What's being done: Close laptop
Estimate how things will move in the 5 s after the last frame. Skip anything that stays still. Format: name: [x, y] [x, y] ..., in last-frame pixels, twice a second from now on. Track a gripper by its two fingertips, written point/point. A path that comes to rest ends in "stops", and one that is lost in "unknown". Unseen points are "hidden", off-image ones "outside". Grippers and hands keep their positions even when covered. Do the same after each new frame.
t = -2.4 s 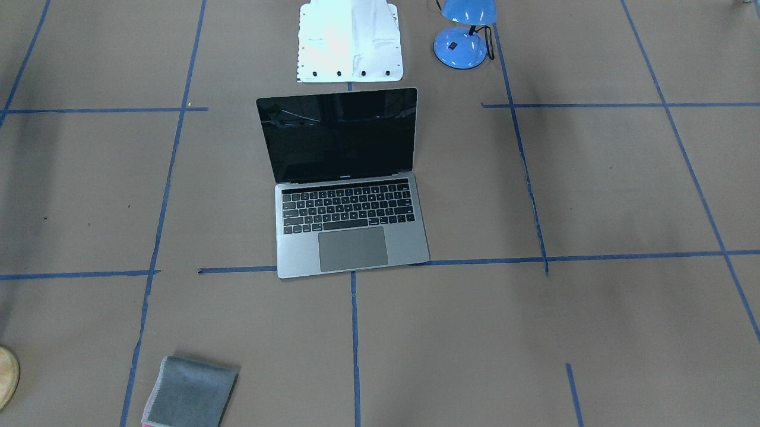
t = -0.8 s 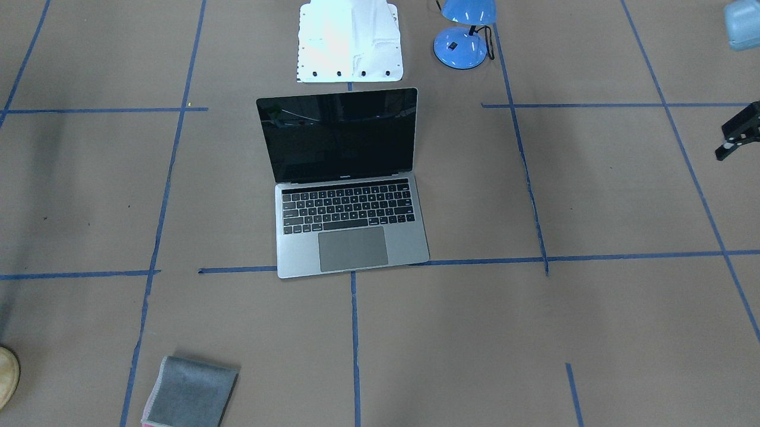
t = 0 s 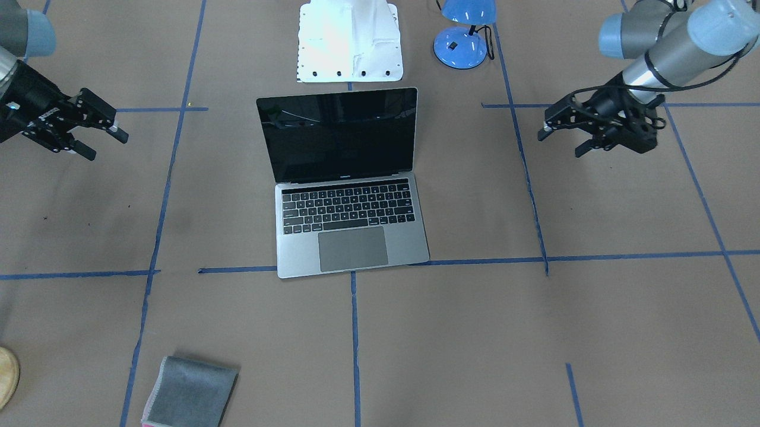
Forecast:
grey laptop: [346, 181] [346, 181] [346, 181] [346, 181] [346, 181] [346, 181] [346, 182] [346, 186] [346, 190] [348, 205] [350, 218]
robot's left gripper: [576, 155]/[541, 139] [497, 129]/[475, 117] [451, 108]/[451, 108] [421, 94]/[420, 94] [408, 78]/[408, 78] [407, 76]/[407, 76] [408, 77]/[407, 77] [408, 83]/[408, 83] [411, 105]/[411, 105] [416, 138]/[416, 138] [422, 161]/[422, 161]
robot's right gripper: [119, 138]/[85, 155] [173, 119]/[159, 127] [213, 103]/[213, 103] [230, 87]/[230, 87] [241, 87]/[241, 87] [250, 88]/[250, 88] [269, 92]/[269, 92] [267, 101]/[267, 101] [271, 115]/[271, 115] [273, 139]/[273, 139] [276, 168]/[276, 168]

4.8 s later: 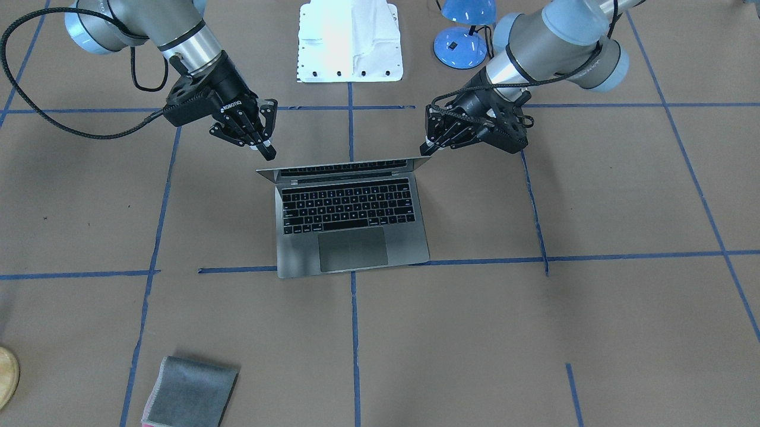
robot's left gripper: [421, 153]/[421, 153] [420, 174]/[420, 174] [422, 203]/[422, 203] [424, 232]/[424, 232] [425, 233]/[424, 233] [489, 227]/[455, 228] [633, 212]/[583, 204] outside/[721, 167] outside/[752, 127] outside/[759, 111] outside
robot's right gripper: [273, 154]/[273, 154] [276, 195]/[276, 195] [276, 235]/[276, 235] [276, 253]/[276, 253] [276, 258]/[273, 258] [235, 265]/[193, 264] [78, 265]/[21, 272] outside outside outside outside

